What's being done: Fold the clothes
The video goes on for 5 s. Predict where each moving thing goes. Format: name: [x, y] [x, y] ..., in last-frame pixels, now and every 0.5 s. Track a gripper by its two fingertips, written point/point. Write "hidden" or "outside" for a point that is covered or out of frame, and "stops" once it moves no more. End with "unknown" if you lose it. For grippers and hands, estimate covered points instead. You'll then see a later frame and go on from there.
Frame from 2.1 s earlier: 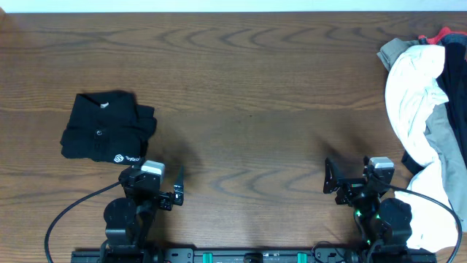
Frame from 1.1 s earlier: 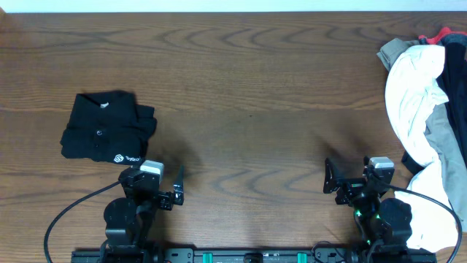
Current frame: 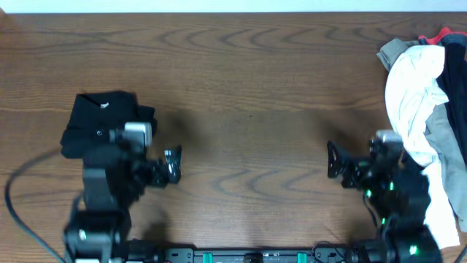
white T-shirt: [423, 142] [423, 142] [423, 142] [423, 142] [423, 142] [421, 141] [368, 138] [318, 137] [283, 140] [283, 140] [285, 137]
robot's left gripper: [144, 144]/[181, 146] [144, 114]/[182, 114] [149, 126]/[187, 126] [141, 126]/[180, 125] [140, 127]/[179, 126] [140, 127]/[179, 126] [138, 123]/[178, 122] [113, 111]/[158, 109] [111, 114]/[157, 111] stops
robot's right gripper: [330, 142]/[367, 141] [325, 97]/[364, 101] [400, 111]/[429, 126] [417, 101]/[447, 119] [405, 116]/[423, 130] [405, 119]/[405, 119] [315, 89]/[315, 89] [223, 143]/[233, 135] [290, 126]/[312, 124] [282, 161]/[294, 159] [290, 131]/[290, 131]

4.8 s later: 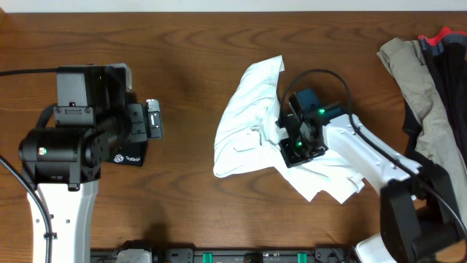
white T-shirt: [283, 140] [288, 131] [303, 124] [317, 116] [347, 81] [362, 91] [321, 121] [299, 134] [299, 134] [287, 135] [267, 136]
robot's left gripper: [115, 115]/[159, 112] [115, 115]/[159, 112] [118, 114]/[161, 112] [131, 107]/[172, 106] [136, 106]/[177, 107] [136, 101]/[177, 102] [136, 102]/[177, 103] [176, 124]/[207, 127] [237, 161]/[261, 166] [261, 168]/[281, 171] [261, 168]/[262, 168]
robot's right gripper: [286, 161]/[286, 161] [330, 77]/[331, 76] [342, 54]/[342, 54] [346, 20]/[346, 20] outside outside [267, 2]/outside [315, 56]/[341, 57] [338, 62]/[369, 66] [367, 61]/[399, 70] [367, 62]/[398, 70]

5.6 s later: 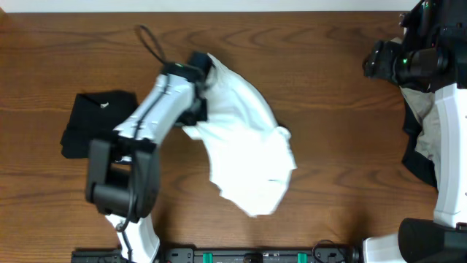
white T-shirt: [244, 137] [216, 133] [216, 133] [221, 133] [259, 129] [296, 126] [307, 126] [309, 126] [309, 126] [300, 134] [262, 132]
robot's left gripper: [186, 124]/[187, 124] [169, 115]/[176, 115] [164, 121]/[182, 120] [165, 115]/[183, 114] [162, 116]/[182, 114] [170, 118]/[190, 116] [243, 151]/[261, 154] [284, 172]/[305, 177] [293, 177]/[305, 178] [254, 168]/[254, 168] [212, 136]/[213, 136]
robot's right gripper: [364, 64]/[395, 72] [282, 103]/[308, 98] [236, 139]/[262, 136] [239, 139]/[260, 138] [269, 124]/[269, 124] [336, 109]/[349, 112] [361, 107]/[381, 118] [382, 109]/[399, 124] [381, 109]/[398, 124] [375, 111]/[390, 122] [297, 131]/[315, 129]

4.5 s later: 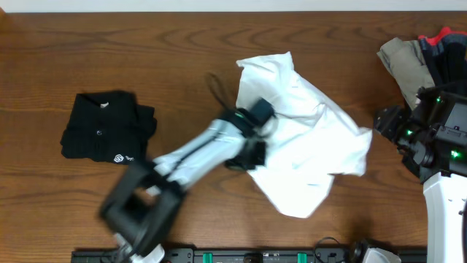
white T-shirt: [299, 134] [259, 131] [259, 131] [257, 131] [252, 130] [246, 128] [248, 129] [256, 131] [260, 131] stops
robot's left gripper: [247, 164]/[248, 164] [211, 136]/[212, 136] [208, 136]/[208, 136] [207, 136]/[208, 136] [185, 135]/[186, 135] [150, 129]/[151, 129] [140, 125]/[147, 123] [171, 144]/[185, 143] [216, 175]/[230, 182] [218, 174]/[229, 180] [204, 161]/[205, 161]
robot's right gripper: [372, 111]/[388, 121] [291, 134]/[310, 132] [260, 163]/[278, 155] [272, 169]/[272, 169] [371, 115]/[371, 115] [399, 111]/[399, 111] [411, 96]/[429, 107] [384, 106]/[404, 118] [383, 106]/[402, 119] [383, 107]/[402, 120] [380, 113]/[398, 125]

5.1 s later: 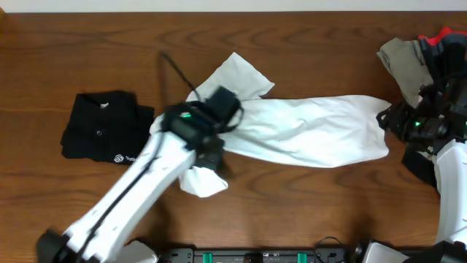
white T-shirt: [261, 127] [261, 127] [260, 126] [256, 127] [244, 129] [241, 124] [241, 131] [244, 135] [252, 137] stops
robot's left gripper: [193, 152]/[194, 152] [163, 139]/[164, 139] [162, 132]/[163, 132] [157, 134]/[158, 134] [142, 137]/[143, 137] [157, 111]/[158, 111] [150, 127]/[151, 127] [148, 110]/[149, 110] [172, 101]/[173, 102] stops
robot's right gripper: [377, 117]/[395, 129] [334, 144]/[354, 152] [321, 172]/[342, 182] [333, 168]/[333, 168] [349, 160]/[349, 160] [343, 118]/[343, 118] [344, 136]/[344, 136] [347, 131]/[350, 132] [322, 134]/[337, 138] [286, 177]/[302, 176] [286, 191]/[300, 192]

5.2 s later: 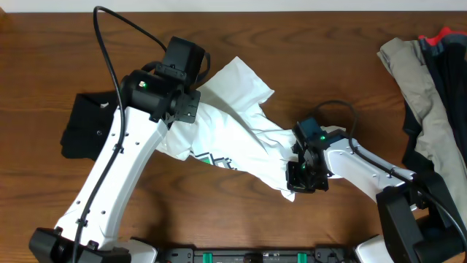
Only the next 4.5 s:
white T-shirt: [252, 137] [258, 131] [258, 128] [255, 130] stops
robot's left gripper: [172, 101]/[173, 102] [162, 100]/[163, 101] [152, 100]/[153, 100] stops
robot's right gripper: [293, 191]/[293, 191] [348, 129]/[348, 129] [369, 116]/[369, 116] [341, 126]/[343, 126] [335, 137]/[338, 138] [311, 165]/[322, 166] [309, 170]/[321, 171] [304, 172]/[315, 174] [304, 172]/[311, 174] [307, 169]/[308, 169]

